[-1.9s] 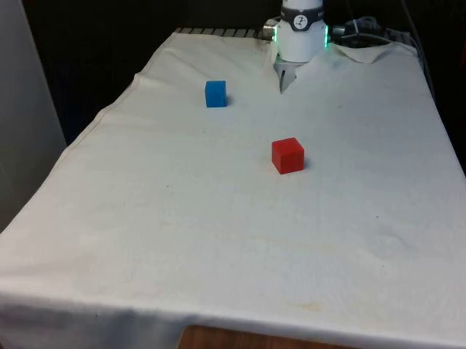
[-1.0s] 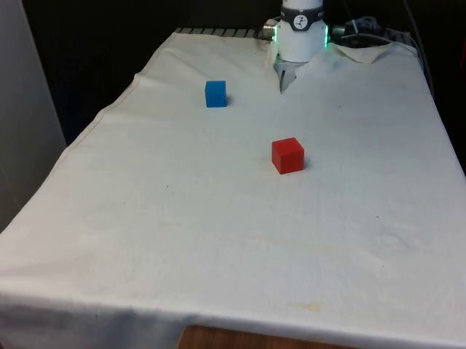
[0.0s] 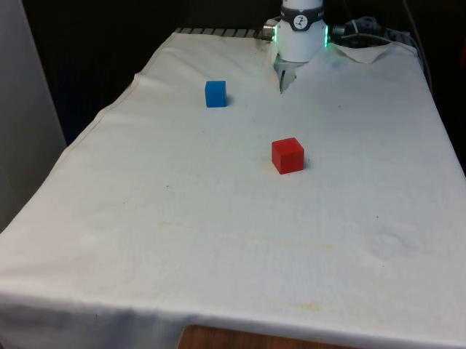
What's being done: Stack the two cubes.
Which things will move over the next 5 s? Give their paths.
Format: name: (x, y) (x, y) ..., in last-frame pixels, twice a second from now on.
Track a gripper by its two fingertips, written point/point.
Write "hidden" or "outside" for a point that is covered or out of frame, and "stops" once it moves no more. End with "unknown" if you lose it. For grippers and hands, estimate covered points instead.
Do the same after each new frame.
black two-finger gripper: outside outside outside outside outside outside (191, 43)/(232, 41) (192, 60)/(232, 60) (191, 71)/(229, 73) (191, 80)/(229, 83) (189, 85)/(226, 89)

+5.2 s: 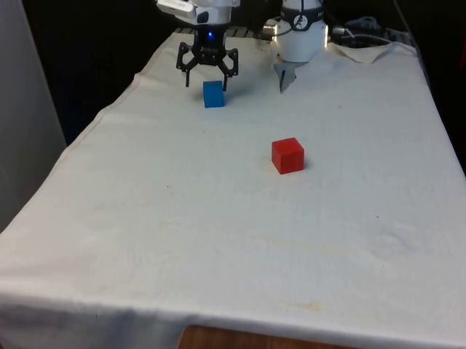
blue cube: (213, 94) (212, 94) (212, 95) (212, 95) (211, 95) (207, 94) (204, 85) (202, 77) (201, 71) (200, 64) (207, 62)
black two-finger gripper: (187, 87)/(224, 91) (188, 87)/(225, 91) (189, 88)/(226, 91) (187, 90)/(224, 93) (189, 93)/(223, 95) (194, 94)/(217, 95) (191, 86)/(215, 87) (189, 79)/(214, 80) (187, 72)/(213, 71) (185, 65)/(213, 63) (192, 63)/(221, 61)

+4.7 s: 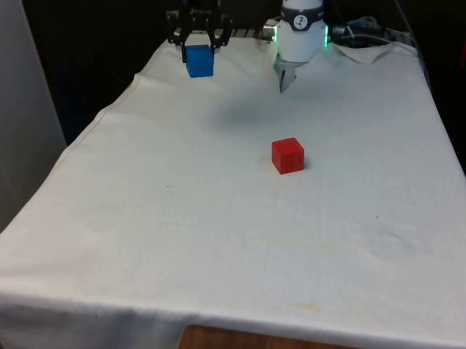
blue cube: (199, 61) (213, 63) (226, 65) (240, 66) (261, 71) (276, 90) (286, 108) (293, 120) (294, 126) (290, 130) (289, 132)
black two-finger gripper: (184, 62)/(213, 60) (197, 64)/(226, 61) (209, 66)/(240, 63) (222, 68)/(254, 64) (243, 73)/(276, 70) (258, 93)/(292, 89) (268, 111)/(301, 106) (276, 123)/(307, 118) (277, 129)/(307, 124) (273, 133)/(304, 128) (268, 133)/(304, 129)

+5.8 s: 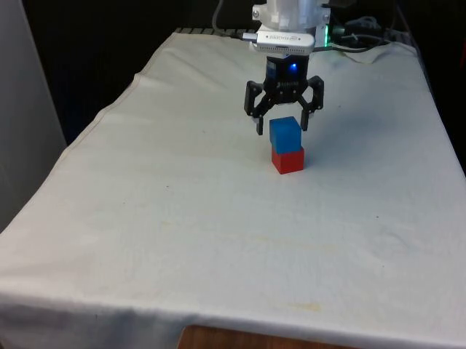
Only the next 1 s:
black two-finger gripper: (260, 134)/(304, 130) (259, 129)/(305, 125) (259, 103)/(307, 99)

